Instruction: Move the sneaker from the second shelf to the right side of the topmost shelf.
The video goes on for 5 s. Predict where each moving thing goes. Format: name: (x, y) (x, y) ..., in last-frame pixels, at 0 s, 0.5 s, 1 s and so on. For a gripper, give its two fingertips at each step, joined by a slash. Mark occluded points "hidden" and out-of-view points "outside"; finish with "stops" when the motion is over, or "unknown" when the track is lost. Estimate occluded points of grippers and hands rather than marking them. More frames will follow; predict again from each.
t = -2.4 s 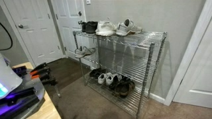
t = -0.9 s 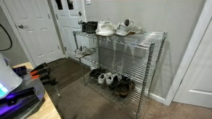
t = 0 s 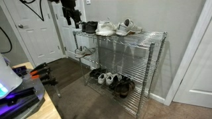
gripper: (77, 28)/(70, 25) (78, 32)/(71, 29) (79, 33)/(72, 30) (78, 34)/(71, 32) (76, 41)/(69, 39) (76, 45)/(70, 43) (76, 48)/(72, 45) (70, 51)/(66, 48) (69, 51)/(66, 48) (65, 53)/(63, 49) (66, 54)/(66, 50)

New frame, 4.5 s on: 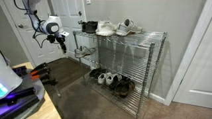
light gray sneaker with gum sole: (85, 52) (85, 52) (85, 52) (85, 52) (85, 52) (84, 52) (84, 52) (84, 52) (84, 52) (81, 53) (78, 54)
gripper: (65, 53)/(63, 49) (67, 54)/(67, 50) (75, 49)/(76, 45) (74, 52)/(77, 48) (74, 53)/(77, 49) (74, 55)/(78, 50) (74, 55)/(79, 50) (76, 56)/(81, 52) (77, 57)/(79, 55) (75, 59)/(75, 59) (72, 61)/(72, 60)

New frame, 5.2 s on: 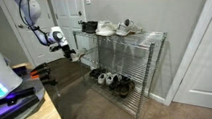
light gray sneaker with gum sole: (78, 55) (74, 55) (68, 55) (59, 45) (57, 36) (60, 28) (64, 23) (68, 23) (68, 23) (70, 17) (74, 1)
gripper: (72, 60)/(72, 60) (68, 60)/(69, 59) (62, 56)/(63, 56) (50, 44)/(51, 44) (47, 34)/(49, 35) (48, 29)/(49, 29) (59, 28)/(60, 27) (64, 31)/(65, 30) (64, 31)/(65, 31) (66, 26)/(67, 26) (71, 5)/(72, 4)

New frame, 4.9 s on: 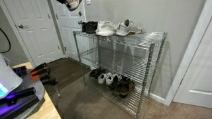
light gray sneaker with gum sole: (74, 1) hidden hidden (96, 0) (96, 0) (101, 2) (111, 7) (121, 11) (128, 13) (131, 16) (133, 20)
gripper: (70, 7)/(70, 7) outside outside outside outside (91, 1)/outside outside (105, 13)/(107, 13) (110, 17)/(111, 17) (113, 20)/(115, 20) (115, 22)/(117, 22)

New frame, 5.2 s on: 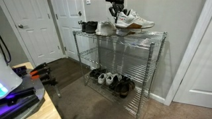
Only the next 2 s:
light gray sneaker with gum sole: (133, 21) (131, 30) (130, 32) stops
gripper: (116, 23)/(118, 23) (116, 24)/(120, 25) (113, 20)/(122, 21) (111, 18)/(122, 19) (111, 18)/(122, 19)

